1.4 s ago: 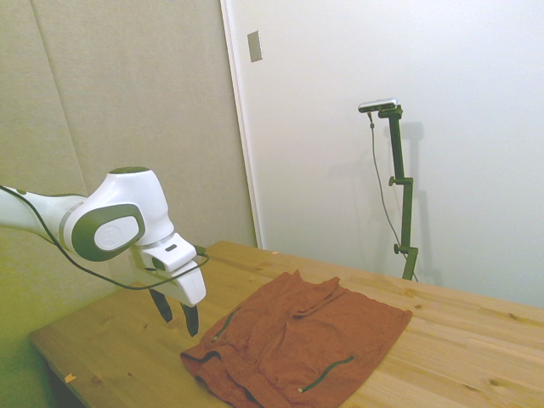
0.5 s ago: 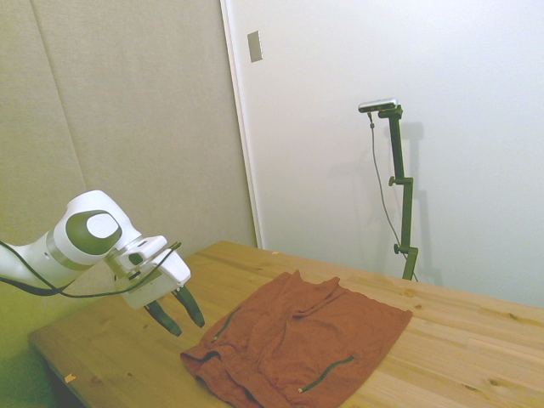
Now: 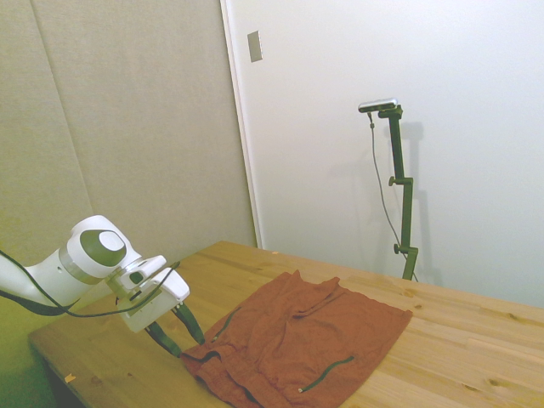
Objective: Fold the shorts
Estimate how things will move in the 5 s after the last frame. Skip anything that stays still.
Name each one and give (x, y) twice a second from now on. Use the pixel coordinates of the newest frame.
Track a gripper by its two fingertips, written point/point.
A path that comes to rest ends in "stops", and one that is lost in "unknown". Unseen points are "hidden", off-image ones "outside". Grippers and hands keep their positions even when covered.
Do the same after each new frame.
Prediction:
rust-brown shorts: (298, 344) (298, 344) (298, 344) (298, 344) (284, 347) (273, 350) (270, 353) (268, 355) (267, 358) (273, 357) (277, 357)
gripper: (200, 339)/(180, 350) (204, 347)/(184, 359) (205, 349)/(189, 357) (202, 352)/(194, 357) (185, 348)/(185, 348) (168, 341)/(168, 341) (172, 315)/(172, 315) (179, 300)/(179, 300) (198, 347)/(198, 347) (220, 398)/(220, 398) outside/(230, 401)

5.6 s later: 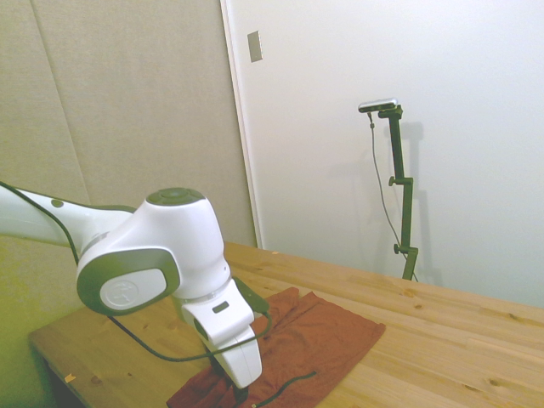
rust-brown shorts: (277, 357) (277, 357) (277, 357) (277, 357) (277, 357) (277, 357) (277, 357) (279, 357) (283, 357) (286, 357) (296, 356)
gripper: (240, 398)/(222, 373) (237, 319)/(214, 313) (211, 291)/(195, 307) (206, 295)/(191, 310) (221, 300)/(205, 314) (225, 303)/(212, 315) (223, 310)/(218, 314) (222, 311)/(222, 311) (272, 279)/(272, 279) (332, 273)/(332, 273) (369, 270)/(369, 270)

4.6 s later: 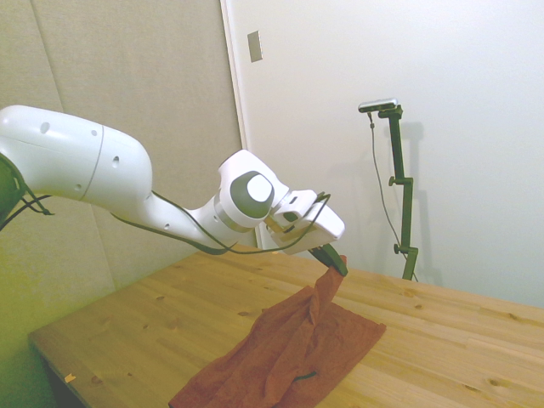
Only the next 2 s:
rust-brown shorts: (287, 357) (300, 356) (313, 355) (318, 354) (318, 354)
gripper: (345, 272)/(345, 272) (376, 273)/(376, 273) (405, 287)/(404, 287) (392, 286)/(380, 285) (271, 287)/(253, 277)

